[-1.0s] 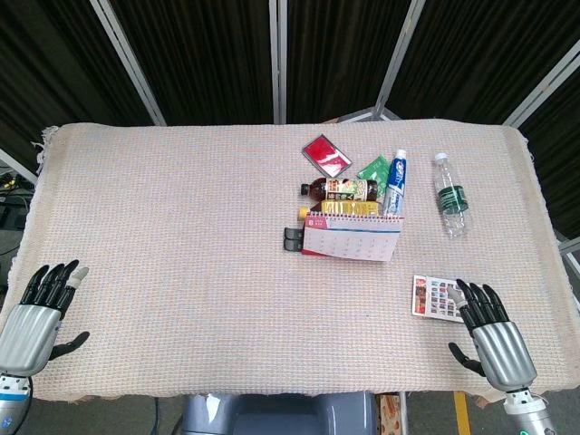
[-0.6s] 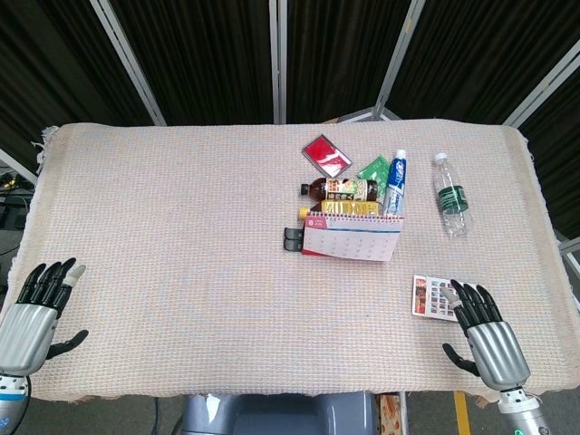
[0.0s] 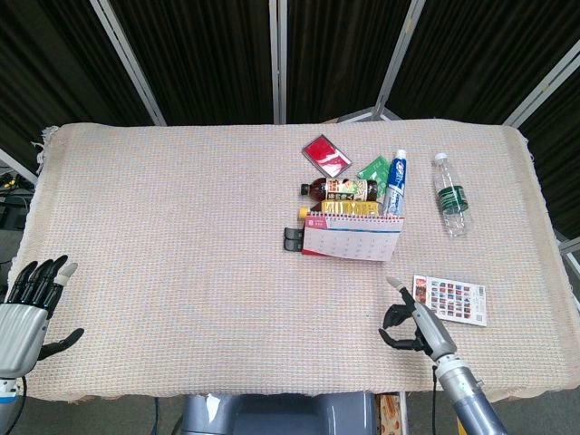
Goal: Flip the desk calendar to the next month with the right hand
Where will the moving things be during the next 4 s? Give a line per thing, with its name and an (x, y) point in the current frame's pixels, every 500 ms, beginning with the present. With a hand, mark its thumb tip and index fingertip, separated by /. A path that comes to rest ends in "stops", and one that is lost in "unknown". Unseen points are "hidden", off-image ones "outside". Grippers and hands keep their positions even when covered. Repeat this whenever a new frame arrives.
spiral desk calendar: (352, 237) (352, 237) (352, 237) (351, 235) (347, 233) (336, 229) (339, 221) (342, 216) (339, 225)
black stapler: (338, 243) (338, 243) (338, 243) (338, 243) (335, 242) (326, 238) stops
right robot hand: (380, 330)/(388, 278) (372, 301)/(386, 256) (371, 299)/(387, 259) (364, 295)/(381, 256) (347, 286)/(364, 248) (327, 277)/(342, 239) (335, 252)/(350, 207) (355, 234)/(374, 178) (378, 255)/(390, 196)

